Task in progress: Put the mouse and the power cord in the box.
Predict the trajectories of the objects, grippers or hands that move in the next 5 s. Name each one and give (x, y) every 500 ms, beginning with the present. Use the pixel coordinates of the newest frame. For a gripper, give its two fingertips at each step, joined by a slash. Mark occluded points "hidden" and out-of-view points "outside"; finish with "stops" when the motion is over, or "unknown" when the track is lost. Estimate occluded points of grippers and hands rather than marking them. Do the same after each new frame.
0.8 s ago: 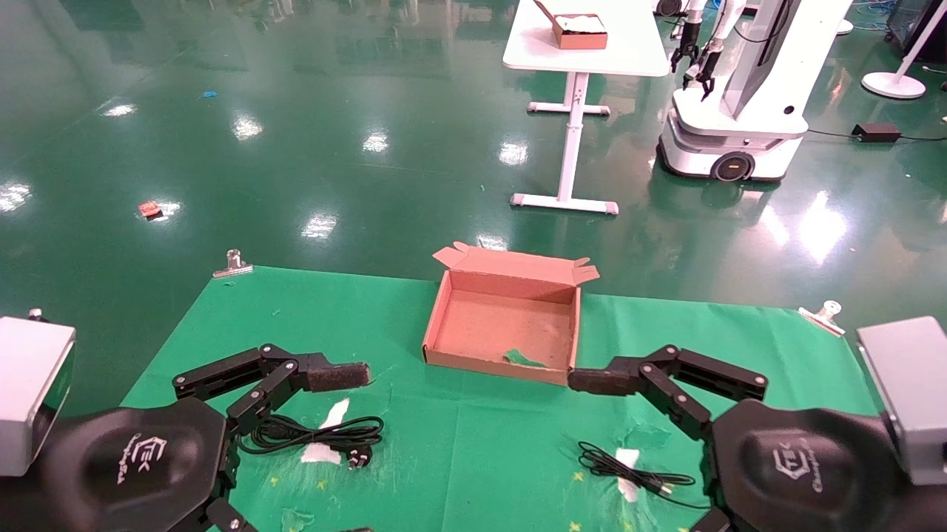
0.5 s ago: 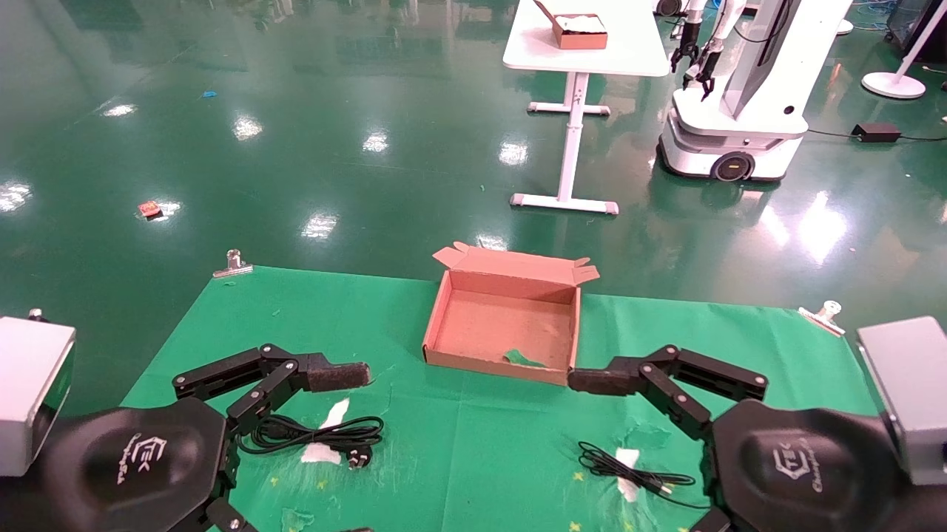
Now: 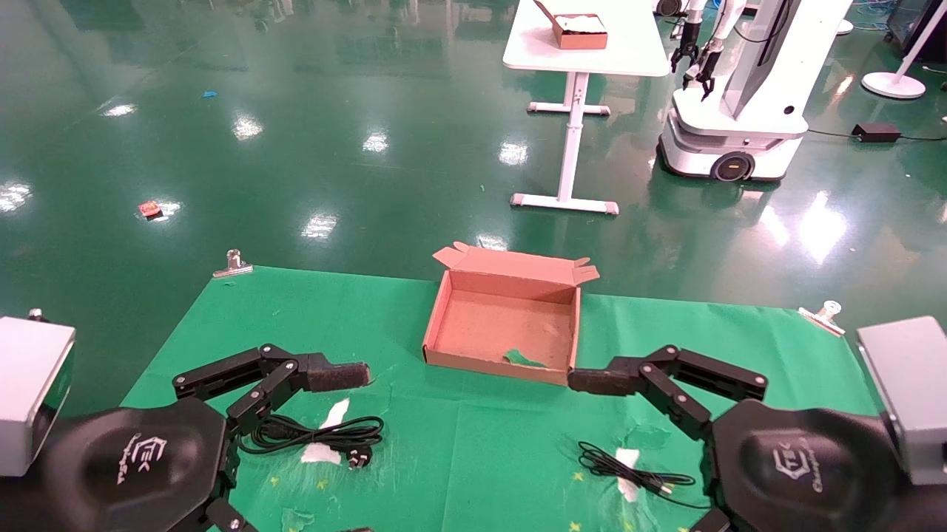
black wired mouse: (698, 479) (698, 479) (698, 479) (698, 479) (698, 479) (698, 479) (698, 479) (695, 476) (691, 444) (659, 350) (536, 307)
black bundled power cord: (314, 439) (314, 439) (314, 439) (314, 439) (314, 439) (314, 439) (317, 438) (322, 429) (327, 376) (372, 220) (417, 98)
robot's left gripper: outside/(360, 403) outside/(376, 449) (341, 485)/(351, 418) (311, 444)/(320, 388) (298, 445)/(311, 391) (299, 444)/(311, 394) (305, 436)/(313, 402) (309, 424)/(311, 412) (308, 373)/(308, 368) (379, 213)/(376, 209) (409, 109)/(406, 104)
robot's right gripper: (588, 514)/(594, 389) outside/(646, 441) (694, 501)/(692, 432) (679, 501)/(672, 439) (673, 500)/(667, 439) (670, 495)/(665, 443) (665, 483)/(662, 454) (662, 472)/(662, 464) (684, 417)/(684, 412) (677, 274)/(678, 269) (561, 241)/(562, 237)

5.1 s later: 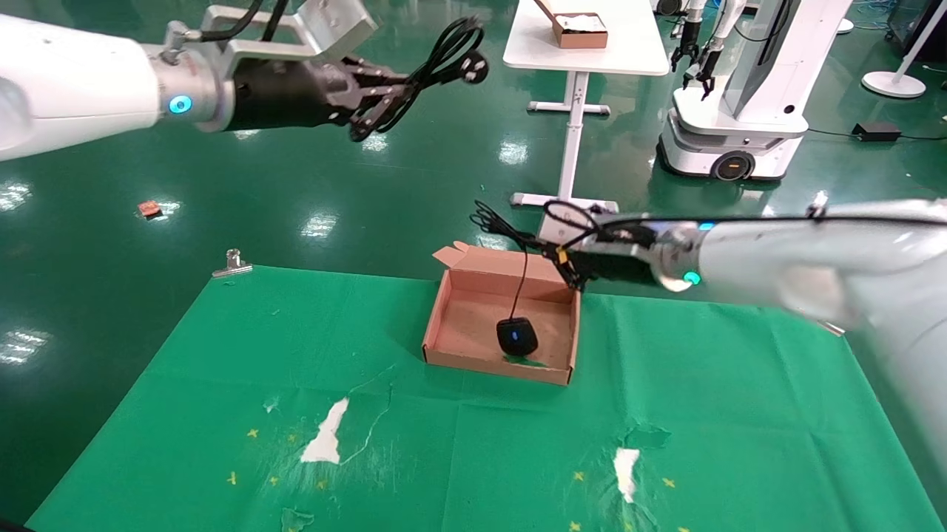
black wired mouse: (512, 299) (512, 318) (527, 335) (527, 335) (527, 335) (530, 336) (543, 337) stops
black bundled power cord: (426, 74) (394, 115) (445, 164) (476, 218) (498, 267) (489, 298) (487, 324) stops
robot's left gripper: (400, 110)/(397, 105) (378, 138)/(376, 133) (431, 192)/(430, 187) (473, 285)/(470, 281) (482, 263)/(479, 260) (483, 264)/(477, 257) (491, 309)/(473, 291) (489, 348)/(460, 314) (457, 383)/(429, 327) (388, 473)/(377, 368) outside/(348, 407)
robot's right gripper: (552, 252)/(553, 248) (537, 292)/(538, 288) (592, 236)/(597, 222) (641, 213)/(651, 172) (644, 224)/(658, 164) (644, 227)/(659, 163) (622, 236)/(643, 172) (601, 260)/(628, 195) (589, 314)/(615, 240) (582, 438)/(596, 333) outside/(587, 401)

